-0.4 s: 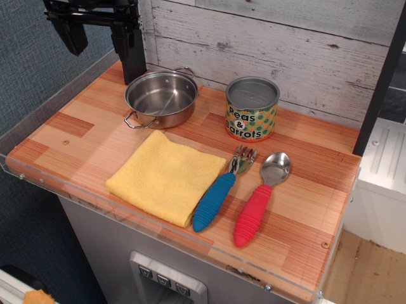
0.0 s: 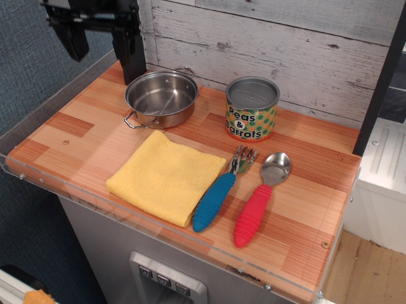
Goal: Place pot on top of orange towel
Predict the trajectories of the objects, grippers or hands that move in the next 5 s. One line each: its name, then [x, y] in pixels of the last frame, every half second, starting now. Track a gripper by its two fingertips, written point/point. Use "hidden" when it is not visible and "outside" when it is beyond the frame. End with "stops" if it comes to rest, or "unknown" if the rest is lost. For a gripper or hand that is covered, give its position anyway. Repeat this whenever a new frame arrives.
silver two-handled pot: [162, 99] [162, 99] [162, 99] [162, 99] [162, 99] [164, 100] [166, 101] [156, 89] [150, 85] [145, 100] [141, 121]
black robot gripper: [79, 61]/[124, 64] [91, 72]/[136, 73] [104, 83]/[147, 82] [109, 94]/[151, 93] [108, 106]/[150, 105] [119, 111]/[143, 109] [129, 117]/[137, 114] [118, 103]/[127, 100] [109, 97]/[119, 94] [102, 110]/[112, 110] [99, 127]/[109, 129]

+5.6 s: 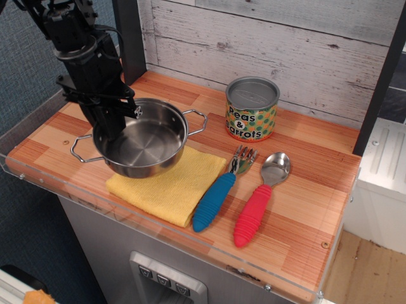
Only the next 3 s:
silver two-handled pot: [140, 137] [149, 147] [156, 154] [158, 158] [159, 161] stops
black robot gripper: [101, 136]/[111, 141] [115, 138]/[124, 145] [123, 139]/[133, 147] [123, 138]/[136, 149] [119, 132]/[140, 147] [102, 106]/[135, 122] [90, 81]/[134, 90]

